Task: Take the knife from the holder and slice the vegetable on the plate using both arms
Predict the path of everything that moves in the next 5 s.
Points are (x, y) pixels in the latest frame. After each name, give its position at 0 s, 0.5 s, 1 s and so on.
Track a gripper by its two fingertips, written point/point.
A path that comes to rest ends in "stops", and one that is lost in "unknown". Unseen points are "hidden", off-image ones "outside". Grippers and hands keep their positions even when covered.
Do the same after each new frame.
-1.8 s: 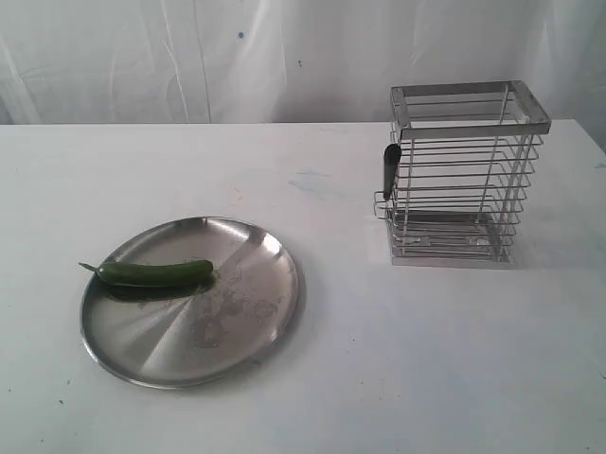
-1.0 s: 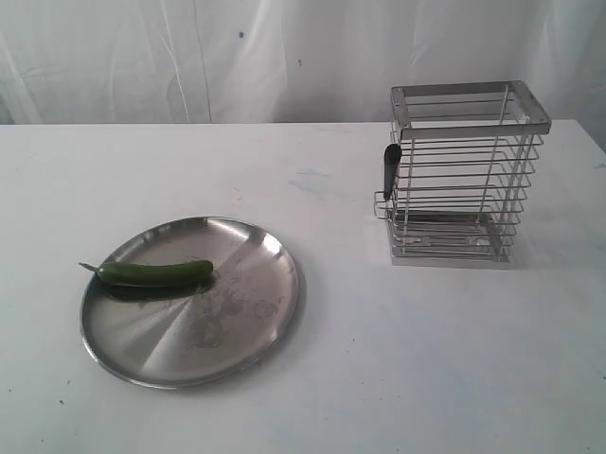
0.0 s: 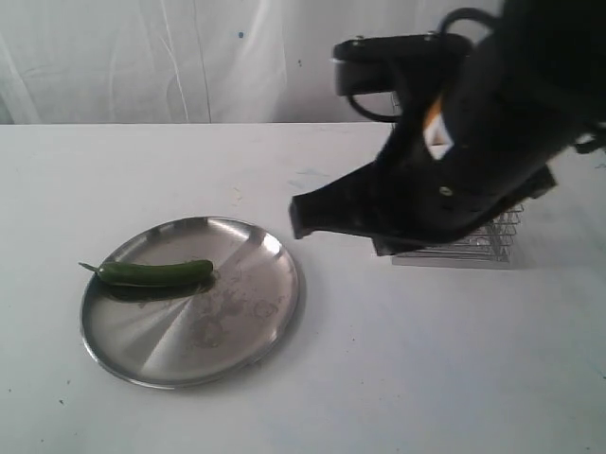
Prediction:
black knife: hidden (391, 182) (391, 182) (391, 182) (391, 182) (391, 182) (392, 176) (399, 159) (403, 138) (330, 213) (256, 298)
wire knife holder: (464, 176) (464, 176) (464, 176) (464, 176) (464, 176) (464, 176) (466, 177) (471, 178) (476, 178) stops
robot's right gripper: (377, 246)/(377, 246) (383, 179)/(396, 175) (360, 162)/(424, 155) (355, 171)/(412, 168) (367, 166)/(415, 164) (366, 169)/(412, 167) (378, 167)/(397, 167) (395, 150)/(416, 150) (403, 112)/(427, 113) (350, 150)/(375, 152) (308, 270)/(329, 276)

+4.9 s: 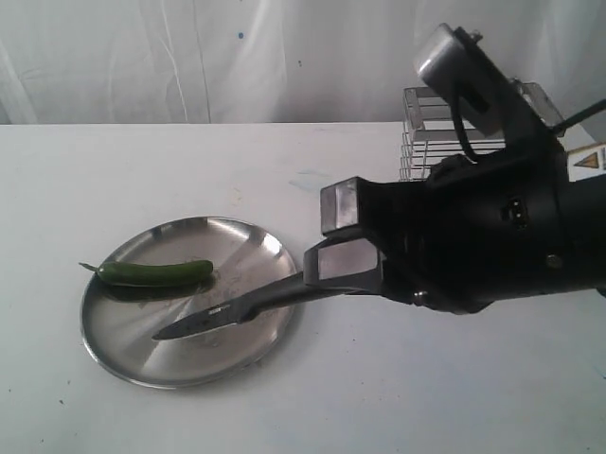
black knife: (258, 303) (250, 284) (243, 266) (234, 250) (220, 243) (215, 241) (219, 252) (223, 258) (225, 262) (230, 281) (238, 308)
robot's left gripper: outside outside outside outside outside (34, 296)/(38, 295) (171, 344)/(173, 342) (184, 300)/(186, 298) (33, 276)/(37, 276) outside outside
robot's right gripper: (307, 271)/(329, 277) (311, 192)/(330, 199) (338, 258)/(352, 271) (263, 252)/(278, 261) (258, 247)/(274, 256) (258, 250)/(274, 258) (257, 251)/(274, 256) (257, 264)/(275, 266) (257, 265)/(275, 267) (258, 274)/(276, 275) (265, 309)/(284, 308)

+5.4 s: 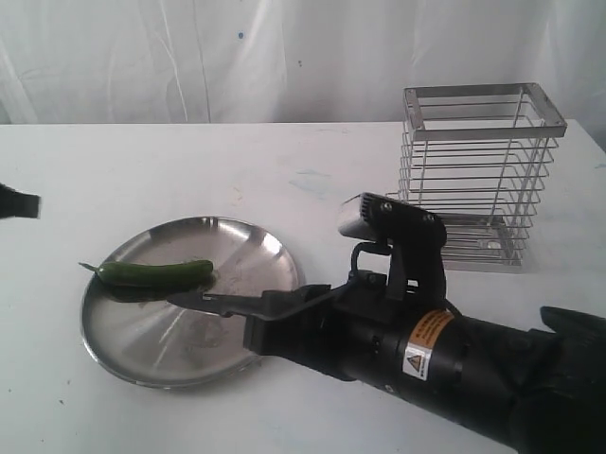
black knife: (239, 305) (255, 261) (257, 254) (252, 263) (243, 267) (238, 262) (241, 297) (245, 270) (238, 277) (240, 268) (243, 253)
robot's left gripper: (26, 205)/(30, 205) (181, 284)/(183, 282) (225, 297)/(227, 295) (242, 302)/(244, 300) (241, 302)/(244, 300) (242, 302)/(244, 300) (239, 278)/(241, 276) (258, 321)/(260, 320) (238, 293)/(241, 291) (240, 240)/(243, 239) (224, 335)/(227, 334)
robot's right gripper: (265, 305)/(284, 304) (282, 264)/(300, 265) (283, 255)/(301, 256) (281, 268)/(300, 268) (271, 282)/(290, 281) (264, 269)/(283, 269) (266, 298)/(285, 299) (261, 253)/(279, 255) (259, 286)/(277, 287) (264, 306)/(282, 306) (269, 269)/(286, 272)

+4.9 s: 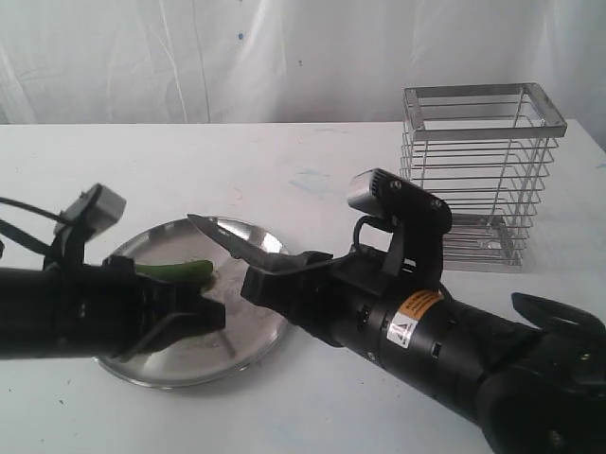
black knife: (244, 251) (241, 271) (241, 296) (242, 301) (246, 297) (253, 308) (260, 317) (270, 323) (271, 324) stops
robot's left gripper: (227, 313)/(230, 312) (254, 313)/(257, 312) (250, 308)/(253, 307) (246, 260)/(249, 259) (133, 183)/(137, 183) (141, 228)/(144, 228) (145, 228)/(149, 228) (146, 228)/(150, 228) (146, 228)/(150, 228) (147, 229)/(151, 229) (156, 230)/(159, 230)
robot's right gripper: (269, 269)/(286, 272) (263, 289)/(281, 291) (269, 324)/(288, 324) (266, 314)/(283, 315) (268, 318)/(284, 323) (265, 334)/(280, 339) (263, 355)/(278, 359) (265, 368)/(287, 374) (262, 374)/(299, 384) (336, 383)/(381, 382) (321, 370)/(360, 371)

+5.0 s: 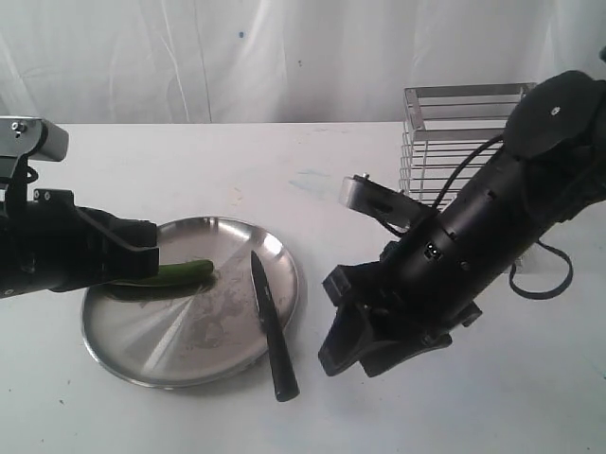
black knife: (273, 327) (273, 327) (273, 327) (273, 327) (273, 327) (273, 327) (246, 324) (242, 302) (222, 241) (265, 224) (287, 214)
robot's left gripper: (156, 230)/(159, 230) (157, 230)/(160, 230) (157, 230)/(160, 230) (157, 230)/(160, 230) (157, 230)/(160, 230) (157, 230)/(160, 230) (154, 230)/(157, 230) (65, 139)/(69, 139) (116, 188)/(120, 188) (113, 65)/(117, 67) (96, 159)/(100, 158)
robot's right gripper: (322, 369)/(360, 372) (291, 357)/(319, 364) (280, 348)/(314, 361) (256, 359)/(291, 369) (255, 359)/(290, 370) (235, 378)/(269, 390) (247, 384)/(259, 388) (239, 360)/(251, 365) (206, 289)/(215, 300) (259, 270)/(272, 275) (288, 274)/(302, 275)

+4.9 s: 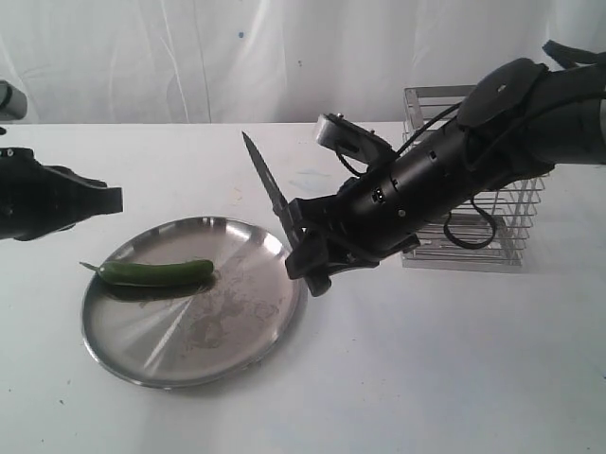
black knife: (286, 215) (289, 213) (292, 216) (299, 220) (298, 225) (296, 226) (297, 232) (294, 226) (327, 232) stops
green cucumber: (153, 273) (153, 273) (153, 273) (153, 273) (153, 273) (153, 273) (153, 273) (153, 273) (153, 273) (158, 268) (163, 262)
robot's left gripper: (105, 190)/(109, 190) outside outside (97, 151)/(100, 152) (81, 219)/(84, 219) (139, 228)/(142, 227) outside (69, 282)/(71, 284) (143, 252)/(151, 300) (145, 265)/(153, 308) (157, 210)/(164, 248)
robot's right gripper: (286, 273)/(300, 275) (289, 268)/(303, 271) (289, 269)/(303, 273) (297, 280)/(311, 282) (302, 273)/(317, 276) (297, 282)/(312, 283) (298, 287)/(313, 288) (296, 283)/(311, 284) (325, 288)/(340, 290) (326, 296)/(341, 298) (326, 289)/(341, 292)

